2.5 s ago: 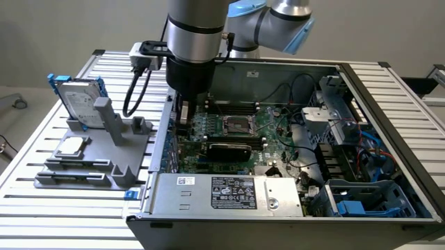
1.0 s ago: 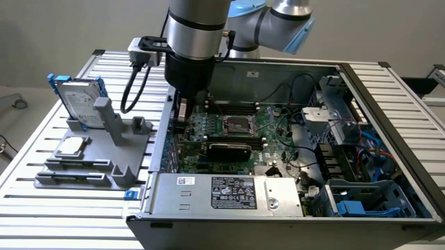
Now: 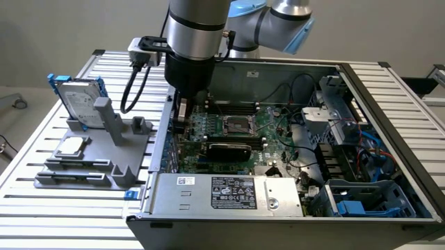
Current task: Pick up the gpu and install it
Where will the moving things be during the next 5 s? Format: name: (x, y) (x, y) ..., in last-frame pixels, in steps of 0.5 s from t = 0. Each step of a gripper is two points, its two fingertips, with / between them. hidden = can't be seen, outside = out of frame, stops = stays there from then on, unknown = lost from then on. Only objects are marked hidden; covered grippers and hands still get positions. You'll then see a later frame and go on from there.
gripper: (179, 132)/(179, 132) (179, 132)/(179, 132) (179, 132)/(179, 132) (179, 133)/(179, 133) (179, 132)/(179, 132) (182, 131)/(182, 131) (186, 131)/(186, 131) (192, 131)/(192, 132) (198, 132)/(198, 132) (204, 132)/(204, 132) (210, 132)/(210, 132)

